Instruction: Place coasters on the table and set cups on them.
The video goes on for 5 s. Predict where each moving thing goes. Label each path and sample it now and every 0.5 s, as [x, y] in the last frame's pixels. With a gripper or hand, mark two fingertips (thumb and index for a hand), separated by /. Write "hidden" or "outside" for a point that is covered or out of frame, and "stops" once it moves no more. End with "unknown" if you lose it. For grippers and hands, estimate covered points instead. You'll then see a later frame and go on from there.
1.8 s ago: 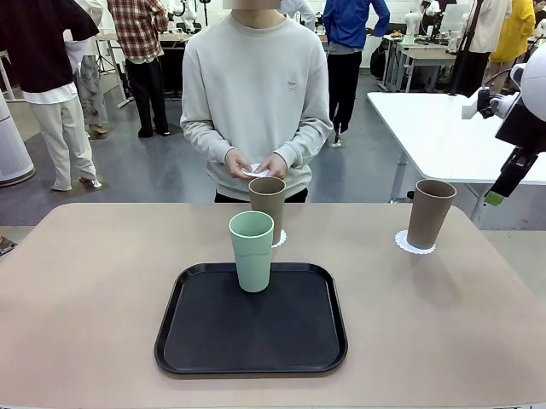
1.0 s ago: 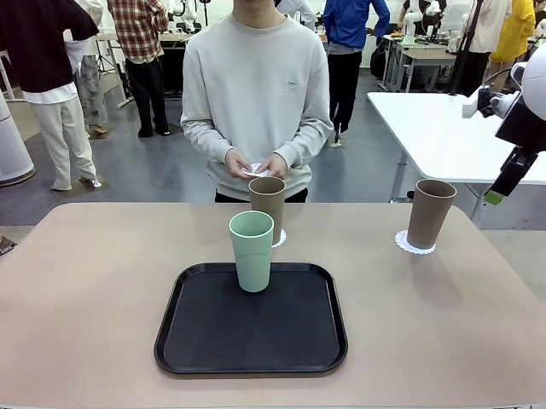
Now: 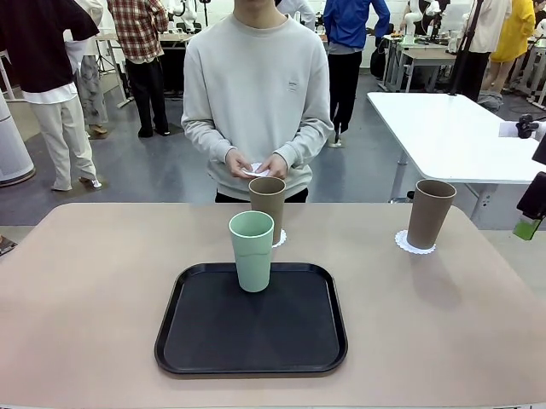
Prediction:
white paper coaster: [256, 170] [256, 170] [257, 170] [256, 170] [251, 172] [204, 176] [158, 201] [115, 231] [90, 250] stops
hand on the left: [252, 170]/[253, 177] [252, 170]/[253, 177] [252, 170]/[253, 177] [252, 170]/[253, 177] [246, 171]/[244, 179] [193, 173]/[192, 179] [148, 196]/[142, 199] [108, 225]/[96, 224] [94, 213]/[84, 207] [257, 167]/[258, 179] [255, 168]/[255, 180]
hand on the right: [258, 171]/[260, 177] [258, 171]/[261, 177] [258, 171]/[261, 177] [258, 171]/[260, 177] [256, 171]/[256, 176] [248, 162]/[246, 172] [248, 159]/[245, 171] [249, 158]/[247, 172] [250, 158]/[247, 172] [249, 161]/[247, 171] [245, 160]/[242, 171]
robot's right gripper: outside/[522, 236] outside/[531, 230] outside outside outside outside stops

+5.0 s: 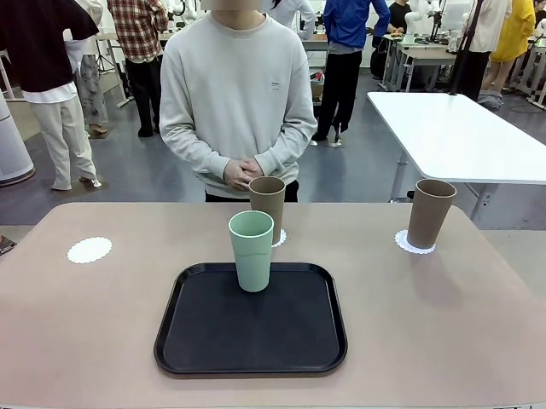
hand on the left: [255, 168]/[255, 180] [255, 170]/[255, 181] [255, 172]/[254, 182] [256, 179]/[255, 189] [254, 194]/[255, 203] stops
hand on the right: [245, 160]/[242, 171] [247, 165]/[245, 176] [248, 170]/[248, 179] [251, 175]/[250, 184] [259, 192]/[256, 203] stops
robot's left gripper: outside outside [69, 156]/[58, 154] [118, 195]/[116, 180] [157, 226]/[158, 202] [157, 227]/[158, 204] [178, 220]/[180, 200] [207, 219]/[214, 194] [208, 237]/[216, 215] [209, 249]/[214, 227] [209, 250]/[214, 228]

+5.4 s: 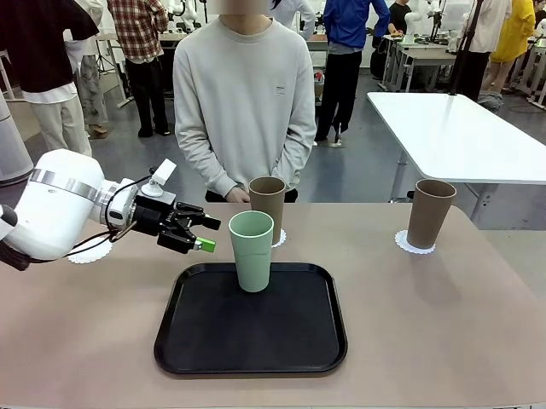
light green cup: [252, 250] [252, 250] [252, 250] [252, 250] [252, 250] [254, 251] [258, 251] [262, 251] [261, 247] [230, 218] [175, 168]
hand on the right: [257, 191]/[254, 202] [257, 191]/[254, 202] [257, 191]/[254, 202] [257, 191]/[254, 202] [256, 191]/[254, 202] [254, 191]/[253, 202] [246, 189]/[250, 200] [243, 190]/[249, 201] stops
robot's left gripper: [215, 248]/[221, 227] [225, 258]/[232, 237] [228, 260]/[236, 239] [229, 264]/[241, 240] [233, 271]/[245, 247] [241, 274]/[255, 249] [251, 276]/[264, 251] [261, 276]/[275, 251] [276, 267]/[279, 263] [242, 252]/[254, 230] [184, 191]/[197, 171]

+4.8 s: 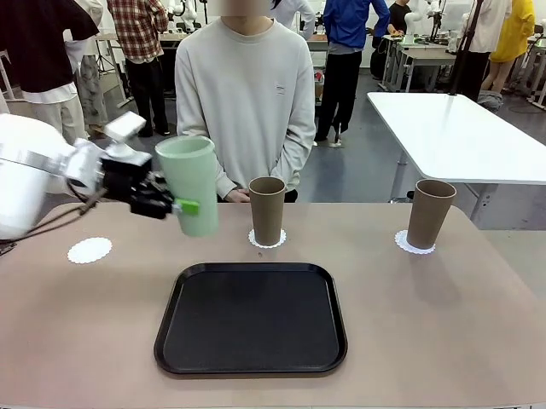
light green cup: [190, 183] [168, 160] [154, 159] [118, 157] [59, 165] [45, 167] [47, 169] [58, 181] [71, 201] [77, 211] [79, 219]
robot's left gripper: [201, 210]/[214, 189] [181, 182]/[195, 162] [178, 183]/[192, 163] [128, 181]/[138, 162] [72, 185]/[79, 170] [61, 185]/[67, 170] [61, 186]/[67, 171] [72, 201]/[78, 184] [86, 220]/[91, 203] [89, 230]/[95, 211] [92, 237]/[97, 218]

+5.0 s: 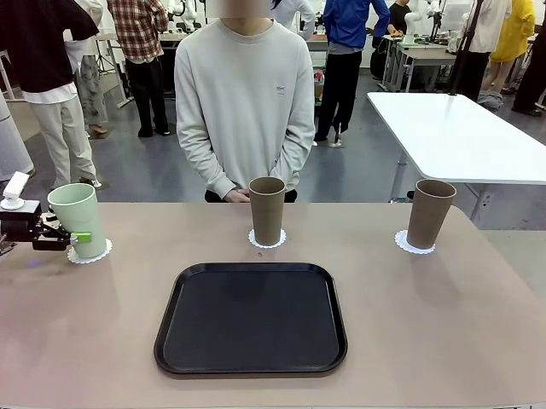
robot's left gripper: [92, 237]/[97, 218] [92, 237]/[97, 218] [91, 238]/[97, 219] [88, 240]/[95, 219] [87, 242]/[94, 220] [84, 244]/[93, 222] [77, 245]/[84, 223] [66, 245]/[72, 223] [40, 253]/[50, 232] outside/[3, 187] [5, 179]/[1, 175]

